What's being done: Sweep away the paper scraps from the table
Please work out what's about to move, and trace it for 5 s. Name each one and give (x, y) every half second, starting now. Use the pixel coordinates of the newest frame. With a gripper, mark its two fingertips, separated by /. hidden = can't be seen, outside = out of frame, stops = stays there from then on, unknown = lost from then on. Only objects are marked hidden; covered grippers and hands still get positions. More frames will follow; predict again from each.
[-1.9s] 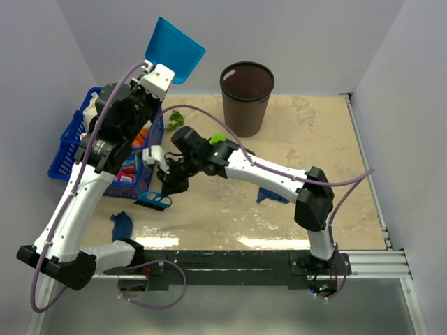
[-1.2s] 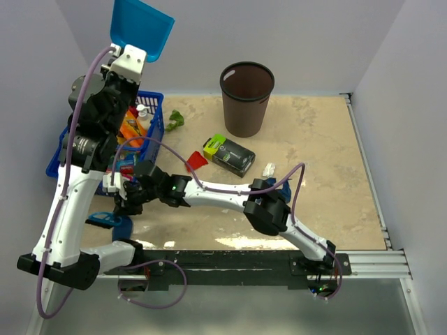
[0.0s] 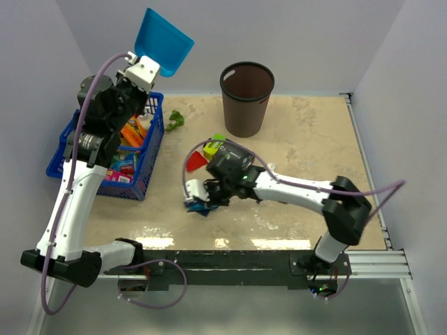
blue dustpan: (163, 44) (215, 111) (208, 185) (216, 196) (216, 198) (217, 200) (223, 197) (239, 198) (248, 197) (248, 197) (243, 197)
small blue brush: (200, 206) (255, 197) (271, 174) (286, 153) (292, 157) (297, 166) (292, 175) (278, 185) (268, 186) (274, 160) (277, 154)
broad dark blue paper scrap: (203, 207) (250, 197) (251, 193) (251, 193) (251, 193) (251, 193) (251, 193) (247, 198) (249, 198) (247, 198) (244, 196)
forked dark blue paper scrap: (276, 191) hidden (276, 191) (276, 191) (276, 191) (276, 191) (276, 191) (270, 195) (261, 198) stops
robot's left gripper: (145, 82)/(150, 85) (186, 130)/(189, 134) (174, 198)/(174, 202) (186, 204)/(187, 208) (189, 203)/(191, 209) (188, 205)/(189, 209) (194, 200)/(195, 204) (210, 200)/(211, 204) (223, 197)/(224, 201) (219, 200)/(220, 204) (214, 199)/(215, 204)
robot's right gripper: (208, 205)/(208, 203) (266, 195)/(266, 194) (282, 173)/(283, 172) (290, 151)/(291, 150) (293, 153)/(294, 153) (300, 163)/(301, 163) (296, 171)/(297, 170) (281, 179)/(282, 179) (271, 181)/(272, 180) (277, 156)/(278, 156) (289, 157)/(289, 156)

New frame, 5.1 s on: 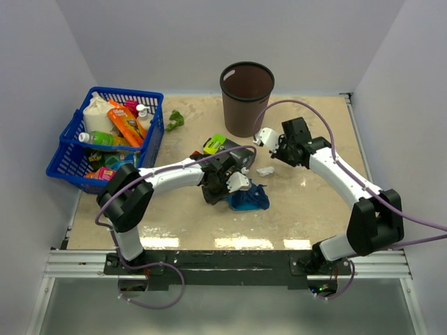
small blue brush: (277, 154) (272, 169) (275, 161) (272, 173) (266, 179) (269, 169) (267, 177) (257, 184) (253, 185) (257, 179) (270, 173)
white paper scrap: (265, 171) (265, 172) (265, 172) (265, 173) (264, 174) (262, 176) (256, 181) (249, 185) (248, 186) (249, 185) (252, 182)
robot's left gripper: (214, 200)/(215, 204) (209, 203)/(210, 207) (210, 207)/(211, 211) (208, 208)/(209, 212) (209, 207)/(211, 211) (209, 207)/(211, 211) (208, 206)/(209, 210) (211, 202)/(213, 206) (213, 203)/(215, 207) (217, 202)/(218, 206) (218, 203)/(219, 207)
robot's right gripper: (287, 157)/(288, 156) (276, 170)/(277, 169) (276, 158)/(276, 157) (274, 169)/(274, 168) (265, 177)/(265, 176) (278, 160)/(279, 159) (275, 175)/(275, 174) (258, 181)/(258, 181) (256, 179)/(257, 179) (263, 174)/(263, 173) (275, 169)/(276, 168)

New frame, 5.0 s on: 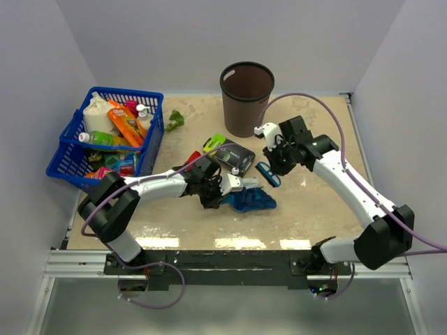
blue dustpan: (242, 197) (245, 187) (260, 149) (260, 127) (254, 98) (239, 72) (233, 60) (231, 51) (239, 63) (231, 43) (211, 113)
small blue brush: (268, 174) (295, 154) (305, 162) (308, 167) (308, 166) (308, 166) (309, 166) (309, 165) (309, 165) (308, 165) (302, 145)
broad dark blue paper scrap: (244, 199) (248, 190) (263, 153) (263, 131) (256, 102) (242, 82) (235, 69) (228, 54) hidden hidden hidden
forked dark blue paper scrap: (263, 200) (267, 191) (284, 153) (285, 128) (278, 97) (259, 76) (252, 69) (248, 62) hidden hidden hidden
white paper scrap: (251, 183) (254, 173) (265, 135) (263, 114) (255, 86) (236, 62) (233, 53) (235, 45) hidden hidden hidden
robot's left gripper: (218, 203)/(219, 207) (220, 194)/(221, 198) (234, 161)/(235, 166) (235, 143)/(237, 147) (229, 119)/(231, 123) (213, 96)/(216, 100) (206, 77)/(209, 82) (201, 64)/(203, 68) (208, 64)/(209, 68) (200, 57)/(202, 62) (176, 129)/(179, 134)
robot's right gripper: (273, 170)/(274, 169) (300, 152)/(301, 151) (310, 159)/(311, 159) (313, 164)/(314, 164) (314, 164)/(315, 164) (314, 164)/(315, 164) (315, 164)/(316, 164) (315, 163)/(316, 163) (315, 163)/(316, 163) (315, 163)/(316, 163) (308, 144)/(309, 144)

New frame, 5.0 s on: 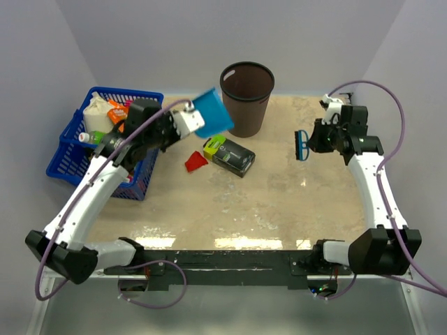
blue dustpan: (211, 114) (194, 199) (185, 221) (181, 222) (180, 220) (179, 219) (178, 219) (177, 219) (173, 222) (173, 223) (191, 212)
small blue brush: (302, 145) (238, 126) (186, 114) (178, 104) (179, 112) (183, 128) (191, 136) (189, 145) (189, 165) (228, 200) (257, 200)
red paper scrap: (196, 161) (196, 161) (196, 161) (196, 161) (196, 161) (197, 164) (204, 180) (205, 184) (205, 184) (242, 206) (262, 219)
green paper scrap: hidden (175, 120) (175, 120) (175, 120) (176, 126) (181, 139) (192, 163) (195, 169) (194, 170) hidden hidden
robot's left gripper: (176, 129)/(179, 134) (162, 206)/(163, 210) (155, 225)/(155, 230) (151, 223)/(151, 228) (148, 221)/(149, 226) (148, 218)/(149, 223) (148, 218)/(148, 223) (146, 220)/(146, 224) (141, 221)/(141, 226) (142, 220)/(142, 225) (160, 208)/(159, 213)
robot's right gripper: (308, 144)/(309, 144) (245, 125)/(246, 124) (189, 109)/(190, 109) (183, 106)/(184, 105) (182, 110)/(183, 109) (189, 130)/(190, 129) (201, 141)/(202, 140) (195, 141)/(196, 140) (189, 163)/(189, 162) (228, 195)/(227, 194) (264, 198)/(263, 197)

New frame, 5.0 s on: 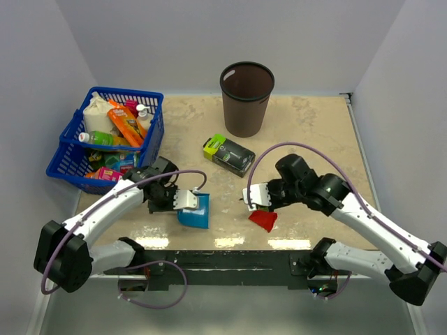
blue dustpan: (192, 211) (199, 212) (204, 209) (214, 200) (218, 196) (216, 199) (216, 201) (215, 204) (216, 203) (223, 199) (231, 196)
small blue brush: (259, 200) (259, 204) (253, 200) (270, 171) (273, 163) (271, 165) (270, 165) (270, 164) (272, 173) (269, 182) (255, 183)
red paper scrap: (263, 220) (260, 216) (252, 206) (251, 204) (251, 204) (251, 204) (251, 204) (251, 204) (251, 204) (250, 206) (257, 205)
green paper scrap: hidden hidden hidden (259, 180) (259, 180) (259, 180) (259, 180) (259, 180) (259, 180) (253, 187) (246, 191)
robot's left gripper: (163, 207)/(163, 211) (169, 207)/(168, 212) (174, 207)/(174, 212) (187, 203)/(187, 207) (189, 200)/(189, 204) (187, 196)/(189, 206) (189, 204)/(190, 210) (188, 207)/(188, 211) (188, 205)/(188, 210) (195, 204)/(196, 208) (207, 201)/(208, 205)
robot's right gripper: (264, 196)/(264, 195) (269, 211)/(268, 210) (257, 200)/(257, 199) (269, 172)/(269, 171) (280, 165)/(281, 164) (273, 165)/(274, 164) (272, 166)/(273, 165) (272, 165)/(273, 164) (278, 171)/(278, 170) (272, 181)/(272, 180) (260, 181)/(260, 180)

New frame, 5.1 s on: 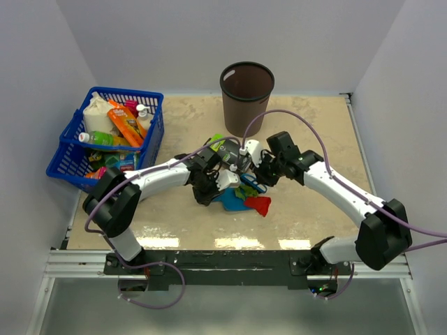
blue dustpan: (233, 196) (230, 198) (222, 203) (228, 199) (239, 202) (243, 202) (244, 200) (245, 191) (246, 151) (243, 101) (233, 59)
small blue brush: (253, 184) (255, 175) (273, 176) (269, 185) (258, 183) (261, 173) (274, 153) (294, 159) (300, 163) (300, 164) (302, 170)
red paper scrap: (258, 205) (258, 203) (258, 203) (257, 203) (254, 206) (256, 207) (258, 206) (259, 197) (261, 156) (251, 110) (240, 68)
green paper scrap: (245, 192) (243, 191) (239, 193) (243, 192) (242, 198) (243, 201) (244, 200) (244, 192) (242, 153) (234, 112) (228, 74)
robot's left gripper: (208, 201)/(209, 205) (202, 202)/(203, 206) (194, 204)/(195, 209) (200, 199)/(200, 204) (212, 201)/(212, 205) (215, 204)/(216, 208) (217, 203)/(217, 207) (217, 196)/(217, 201) (218, 163)/(219, 167) (212, 123)/(215, 127) (206, 87)/(210, 90)
robot's right gripper: (258, 180)/(258, 179) (256, 168)/(257, 167) (277, 172)/(278, 172) (272, 181)/(273, 180) (263, 179)/(264, 179) (264, 172)/(265, 172) (279, 150)/(280, 150) (298, 156)/(300, 156) (305, 160)/(306, 160) (305, 161)/(306, 161) (308, 168)/(309, 168)

